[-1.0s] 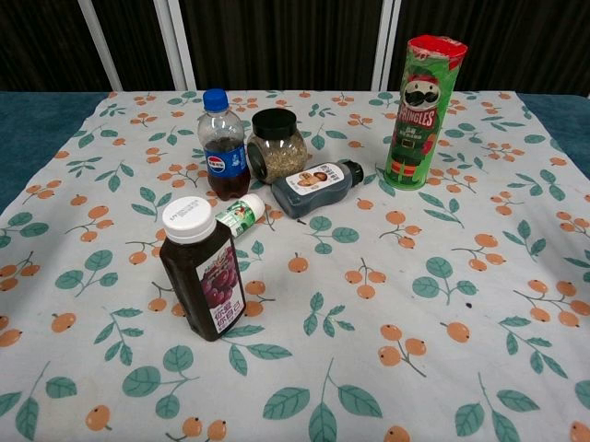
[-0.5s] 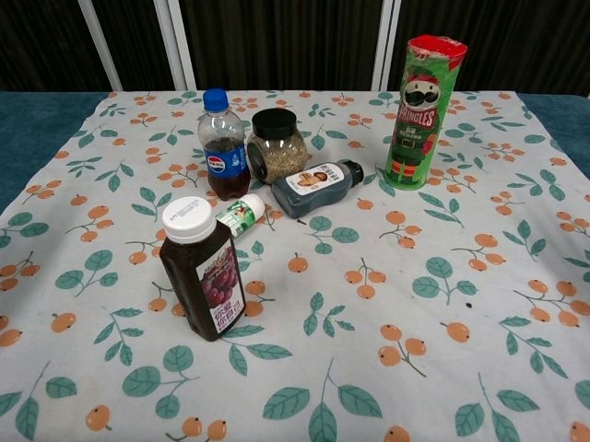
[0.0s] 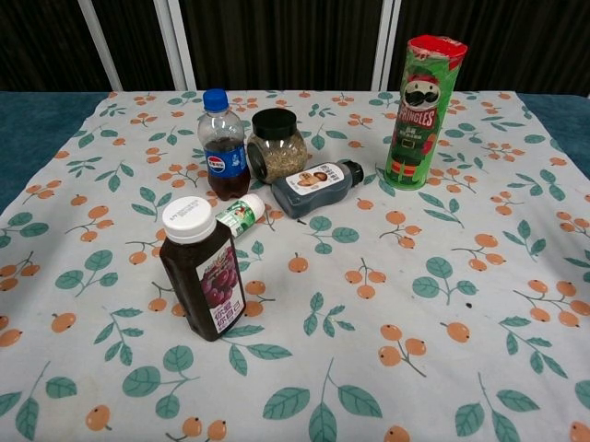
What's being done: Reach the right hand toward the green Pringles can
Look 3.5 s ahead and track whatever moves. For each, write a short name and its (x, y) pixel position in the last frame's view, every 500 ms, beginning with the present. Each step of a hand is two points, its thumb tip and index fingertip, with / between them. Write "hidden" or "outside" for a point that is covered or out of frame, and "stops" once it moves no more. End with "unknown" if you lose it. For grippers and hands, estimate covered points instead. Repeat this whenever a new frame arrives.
green Pringles can: (422, 111) (422, 111) (422, 111) (422, 111) (416, 110) (415, 109) (421, 94) (431, 64)
black robot hand: outside outside (562, 137)/(557, 62) (460, 116)/(473, 62) (402, 135)/(423, 84) (399, 138)/(403, 95) (405, 120)/(405, 79) (415, 90)/(418, 44)

